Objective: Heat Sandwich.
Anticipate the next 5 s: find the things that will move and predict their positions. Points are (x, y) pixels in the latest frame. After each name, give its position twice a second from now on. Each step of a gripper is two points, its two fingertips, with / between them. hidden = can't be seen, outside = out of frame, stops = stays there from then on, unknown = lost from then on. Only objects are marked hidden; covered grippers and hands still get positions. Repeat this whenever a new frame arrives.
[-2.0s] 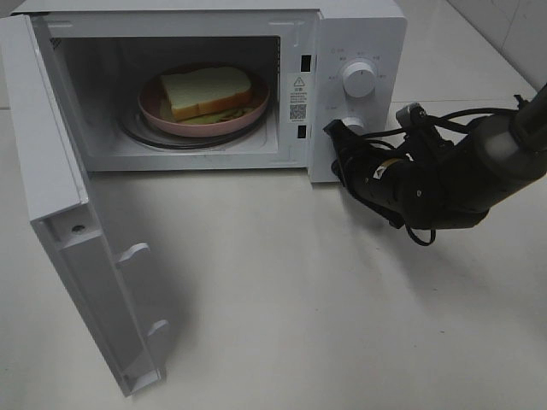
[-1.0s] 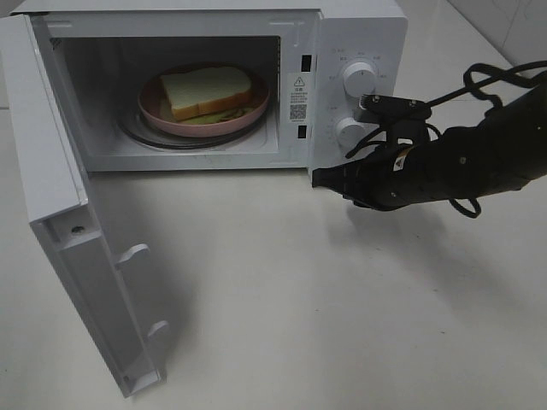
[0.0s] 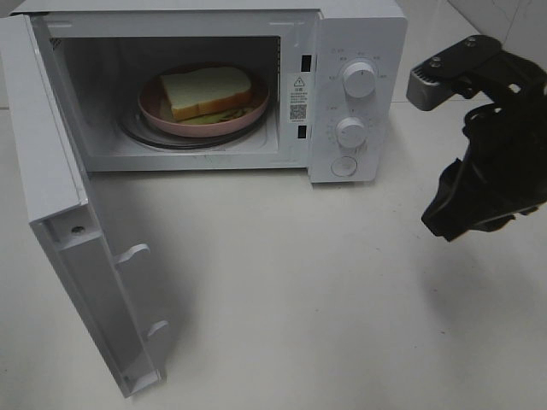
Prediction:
black robot gripper: (438, 215)/(462, 198) (452, 244)/(462, 158) (429, 233)/(416, 148) (344, 210)/(344, 119) (255, 196)/(263, 116) (238, 194)/(245, 117) (228, 188)/(234, 115) (202, 177)/(210, 107) (192, 169)/(201, 102) (193, 157)/(203, 97) (194, 144)/(206, 91)

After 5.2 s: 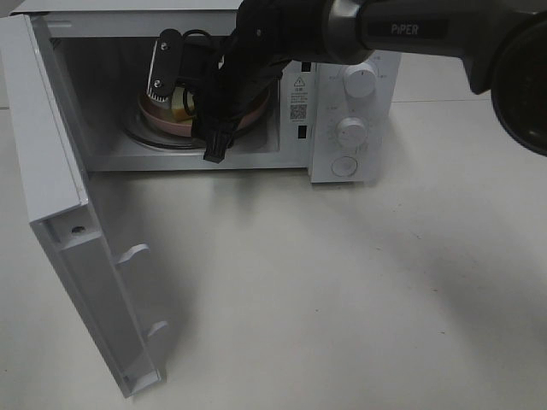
black robot gripper: (195, 139)/(207, 89) (214, 138)/(224, 95) (212, 146)/(223, 100) (211, 152)/(221, 106) (210, 153)/(220, 113) (206, 149)/(210, 134) (204, 149)/(207, 139) (205, 149)/(208, 139) (208, 142)/(210, 132) (212, 133)/(214, 124) (211, 135)/(213, 126)

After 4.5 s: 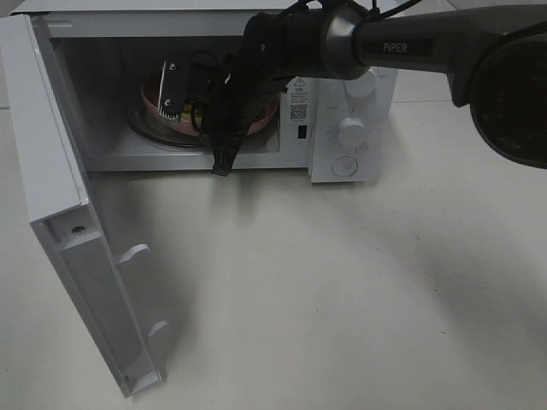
pink plate with sandwich: (209, 101) (209, 103) (208, 105) (203, 96) (190, 99) (191, 104) (193, 112) (195, 118) (196, 118) (198, 122) (212, 138)
black robot gripper: (212, 133)/(214, 124) (211, 135)/(213, 126) (211, 138)/(212, 128) (210, 128)/(210, 119) (198, 132)/(198, 122) (201, 139)/(200, 129) (207, 147)/(206, 138) (213, 154)/(211, 145) (219, 155)/(216, 145) (225, 160)/(223, 149) (242, 177)/(238, 166)

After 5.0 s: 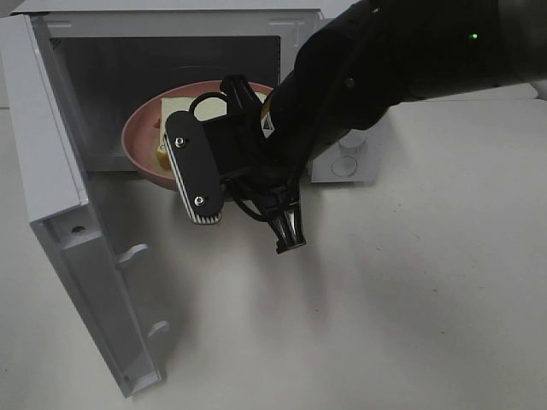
pink plate with sandwich: (212, 138) (241, 161) (279, 184) (322, 201) (400, 220) (482, 200) (519, 206) (545, 216) (545, 229) (545, 245) (545, 254)
black robot gripper: (242, 177)/(238, 166) (279, 204)/(276, 192) (326, 231)/(321, 219) (379, 249)/(374, 236) (447, 262)/(445, 249) (481, 237)/(486, 225) (501, 234)/(507, 225) (516, 233)/(523, 226) (515, 238)/(523, 233) (506, 257)/(515, 252) (490, 262)/(509, 254)

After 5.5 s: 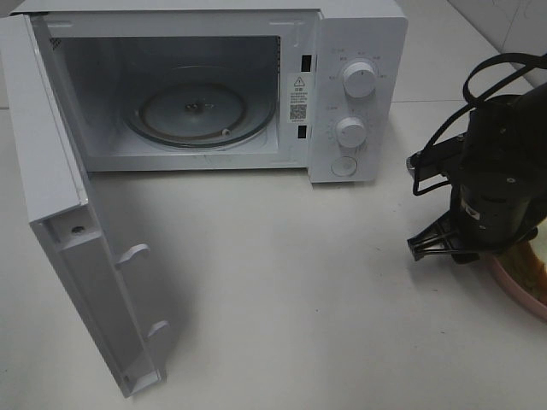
black robot gripper: (465, 261)/(530, 239) (466, 227)/(531, 212) (468, 193)/(531, 185) (491, 173)/(537, 170) (537, 174)/(545, 173) outside outside outside outside outside outside

